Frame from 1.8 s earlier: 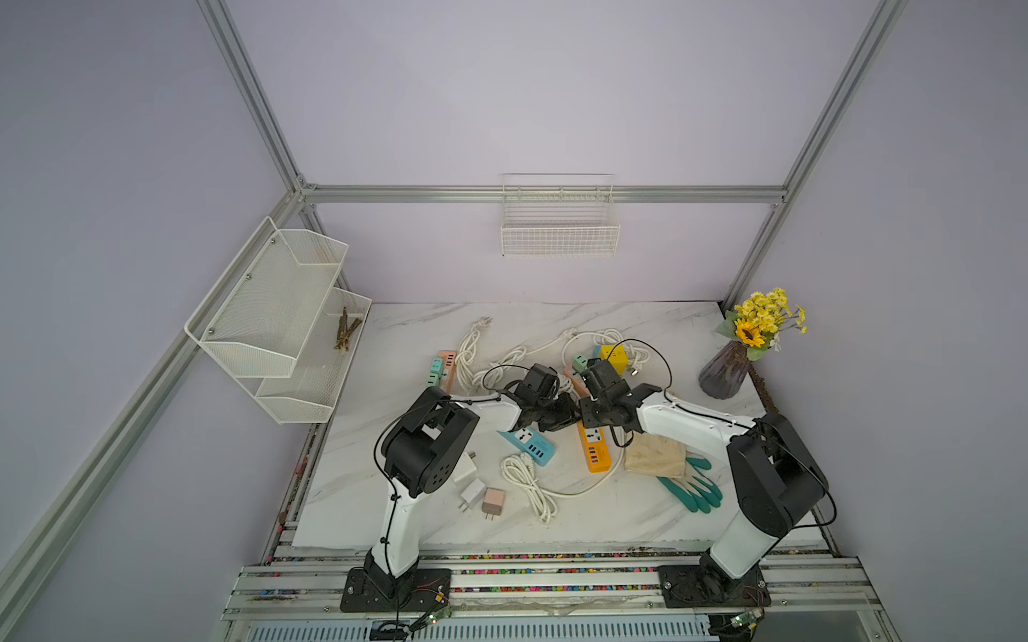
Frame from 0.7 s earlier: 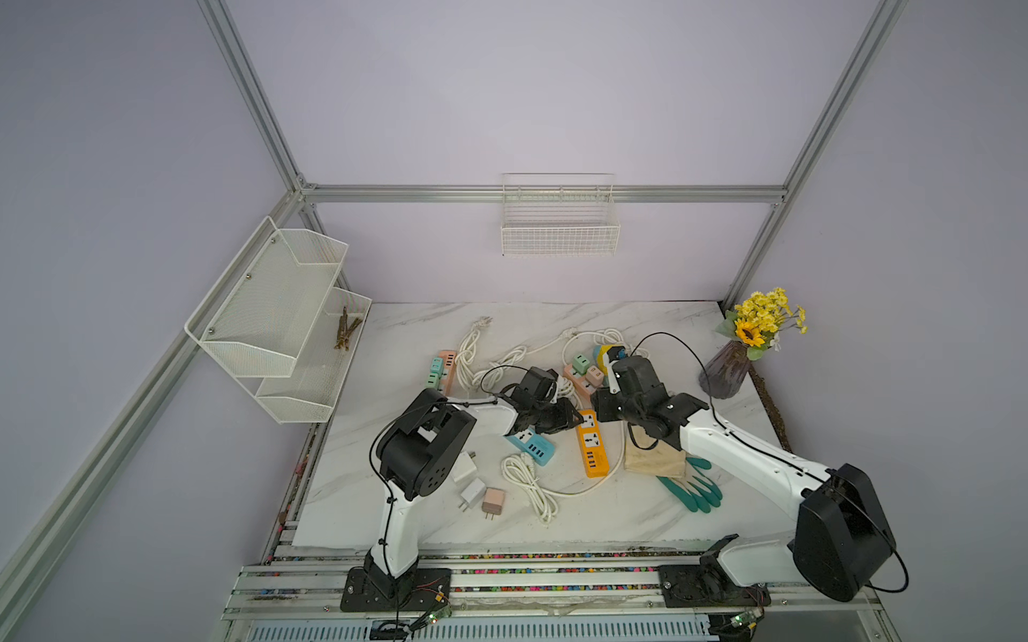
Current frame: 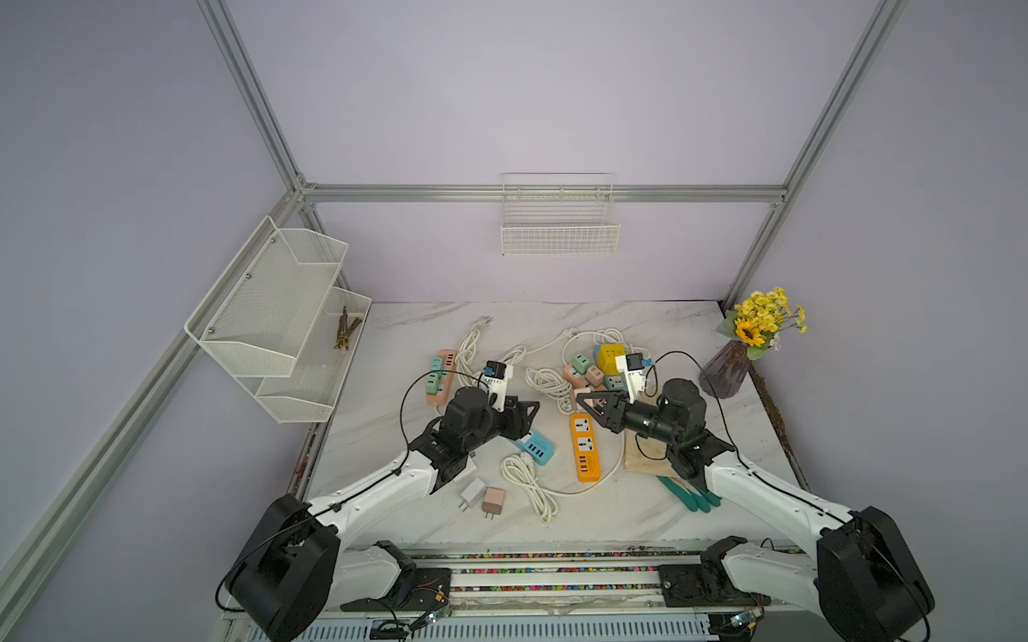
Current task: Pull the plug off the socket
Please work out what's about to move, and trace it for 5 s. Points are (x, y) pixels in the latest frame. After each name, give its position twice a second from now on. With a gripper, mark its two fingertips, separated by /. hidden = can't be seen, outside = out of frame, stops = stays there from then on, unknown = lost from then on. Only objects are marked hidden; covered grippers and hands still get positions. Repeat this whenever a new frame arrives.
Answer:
pink plug adapter: (581, 398) (543, 417) (506, 454) (494, 469) stops
robot's left gripper: (517, 399)/(538, 405) (453, 399)/(489, 394) (442, 402)/(475, 390) (446, 404)/(478, 392) (454, 407)/(485, 396) (486, 401)/(512, 396) (501, 405)/(524, 400) (504, 406)/(525, 400) (503, 403)/(524, 397) (503, 403)/(524, 397) (516, 400)/(531, 393)
robot's right gripper: (578, 399)/(583, 397) (540, 422)/(542, 419) (498, 460)/(503, 455) (482, 477)/(494, 468) (503, 461)/(519, 443) (581, 407)/(601, 399) (588, 395)/(607, 392) (588, 384)/(610, 378) (589, 373)/(607, 364) (587, 376)/(599, 369) (587, 382)/(597, 377)

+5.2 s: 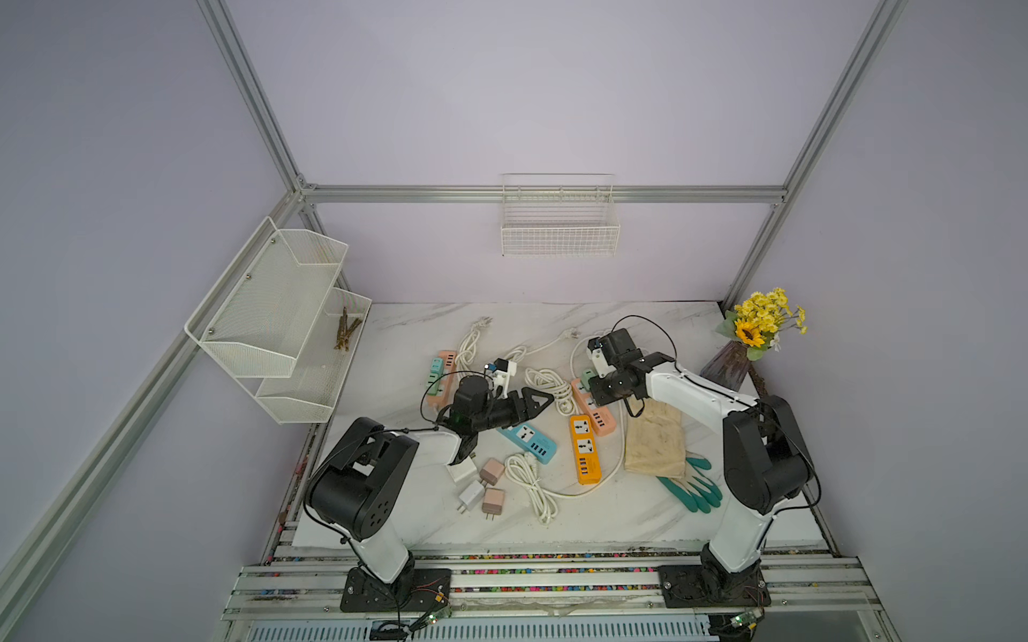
pink plug adapter: hidden hidden hidden hidden hidden hidden hidden hidden hidden (622, 408) (590, 414)
robot's left gripper: (540, 406)/(553, 398) (573, 404)/(585, 398) (580, 404)/(590, 398) (581, 403)/(586, 399) (579, 401)/(584, 397) (581, 400)/(586, 397) (582, 400)/(587, 397) (587, 404)/(593, 401) (587, 401)/(593, 398) (570, 388)/(586, 386) (499, 392)/(534, 399)
robot's right gripper: (593, 394)/(604, 390) (594, 393)/(604, 391) (592, 393)/(603, 390) (593, 391)/(604, 388) (585, 391)/(596, 388) (590, 391)/(601, 389) (594, 391)/(604, 389) (601, 398)/(612, 396) (589, 386)/(600, 383) (618, 390)/(630, 388) (590, 410)/(595, 408)

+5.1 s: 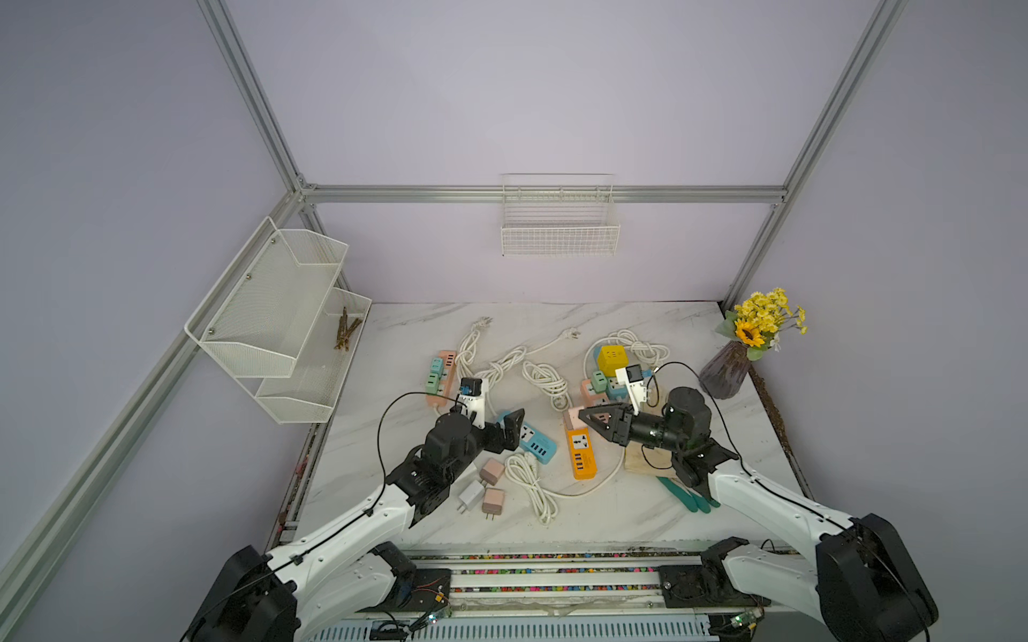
pink plug adapter: (578, 416) (531, 450) (499, 450) (483, 436) (481, 431) (477, 425) (477, 425) (477, 425) (477, 425) hidden (477, 425)
robot's left gripper: (484, 402)/(522, 410) (445, 404)/(485, 402) (430, 409)/(470, 401) (428, 407)/(467, 398) (430, 407)/(469, 398) (441, 405)/(479, 399) (464, 409)/(500, 407) (471, 408)/(506, 408) (472, 410)/(507, 410) (528, 398)/(549, 400) (577, 387)/(585, 384)
robot's right gripper: (580, 415)/(583, 413) (528, 451)/(532, 446) (496, 446)/(502, 443) (474, 439)/(483, 435) (476, 436)/(493, 427) (522, 408)/(540, 396) (592, 373)/(613, 369) (583, 367)/(605, 366) (587, 376)/(604, 374) stops

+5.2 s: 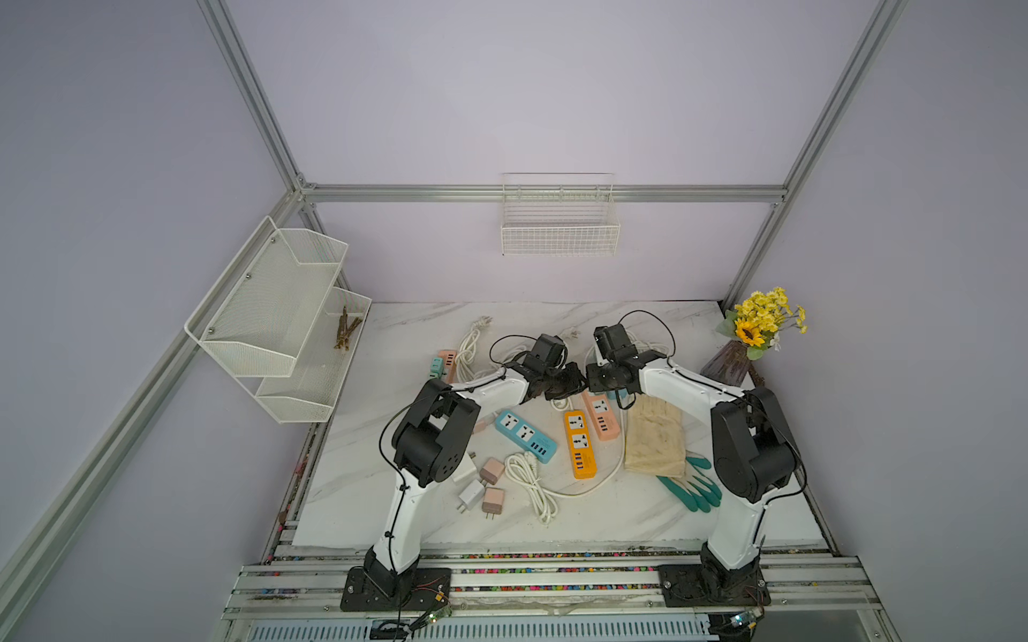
green plug adapter: hidden hidden hidden hidden hidden (626, 393) (610, 398) (589, 403) (533, 418) (477, 432) (452, 443)
robot's left gripper: (582, 387)/(590, 383) (583, 392)/(591, 388) (584, 394)/(591, 391) (587, 395)/(593, 392) (589, 394)/(595, 390) (575, 386)/(592, 383) (520, 393)/(543, 399) (475, 396)/(510, 398) (444, 399)/(475, 391) (414, 415)/(445, 396) (400, 424)/(428, 399)
robot's right gripper: (592, 379)/(604, 378) (592, 379)/(604, 378) (595, 379)/(607, 378) (590, 379)/(602, 377) (613, 391)/(625, 391) (623, 384)/(634, 386) (615, 389)/(622, 390) (591, 399)/(594, 401) (536, 422)/(540, 423) (467, 429)/(474, 429) (438, 436)/(449, 435)

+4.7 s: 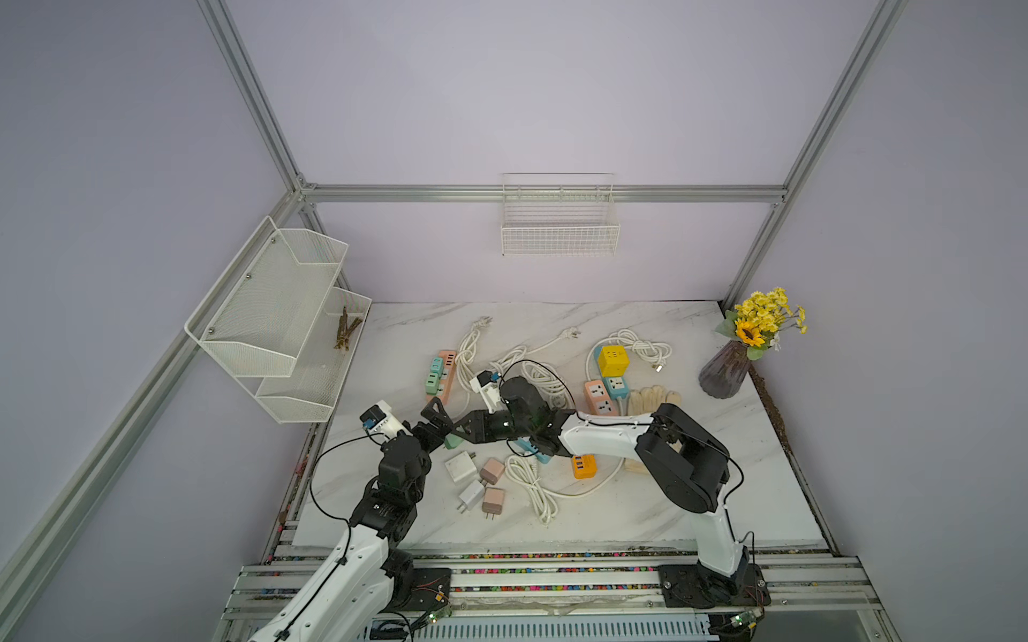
yellow cube adapter: (614, 360) (614, 360) (614, 360) (614, 360) hidden hidden (615, 370) (621, 383) (623, 391) (626, 398) (626, 401)
blue power strip: (610, 374) (610, 374) (610, 374) (610, 374) (610, 374) (610, 374) (614, 381) (619, 394) (621, 401) (622, 408) (623, 411)
robot's left gripper: (408, 422)/(437, 399) (400, 425)/(427, 399) (414, 415)/(442, 397) (481, 399)/(506, 396) (525, 407)/(547, 408) (526, 412)/(547, 412) (526, 412)/(548, 413) (544, 416)/(563, 418) (587, 436)/(606, 438) (603, 426)/(616, 423) (624, 455)/(636, 451)
robot's right gripper: (450, 431)/(458, 430) (436, 440)/(451, 438) (479, 426)/(494, 418) (586, 383)/(608, 380) (597, 360)/(630, 364) (596, 352)/(629, 354) (601, 356)/(624, 356) (612, 389)/(636, 389) stops

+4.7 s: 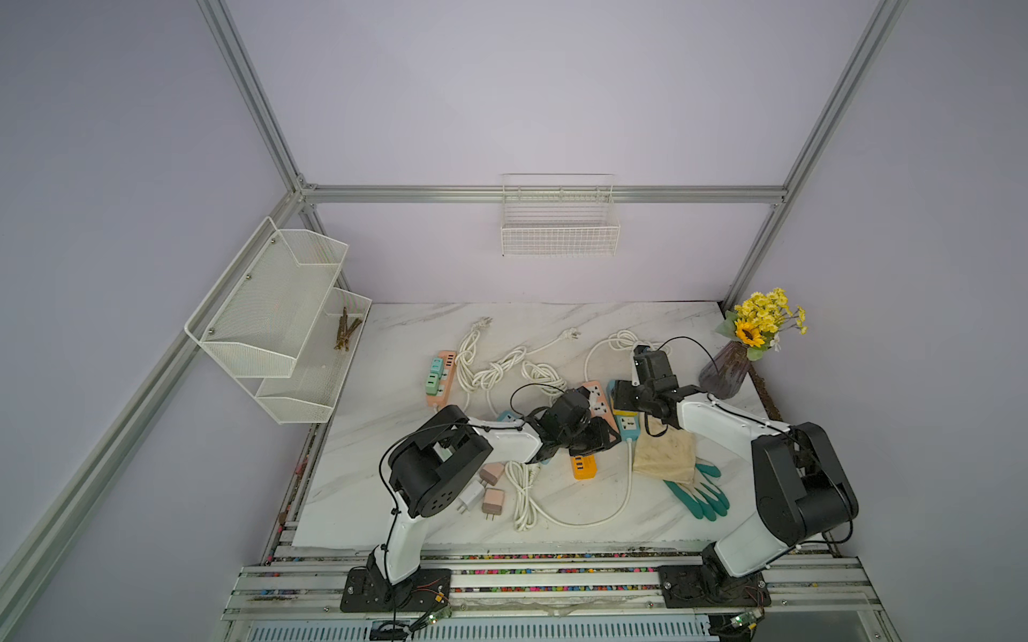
yellow cube adapter: (626, 401) (626, 401) (626, 401) (628, 401) (631, 400) (643, 392) (628, 399) (582, 414) (567, 412) (552, 411) (546, 411)
robot's left gripper: (610, 443)/(622, 439) (615, 440)/(628, 434) (614, 424)/(626, 417) (613, 426)/(622, 421) (617, 430)/(626, 425) (616, 424)/(628, 421) (559, 392)/(586, 401) (472, 413)/(511, 421) (468, 409)/(507, 414) (466, 408)/(506, 413) (454, 407)/(494, 408)
robot's right gripper: (613, 393)/(636, 395) (612, 393)/(636, 395) (612, 393)/(635, 395) (612, 394)/(635, 396) (615, 390)/(639, 393) (639, 386)/(664, 391) (630, 382)/(644, 386) (563, 412)/(573, 410) (533, 401)/(548, 402) (534, 403)/(558, 400) (562, 405)/(583, 394)

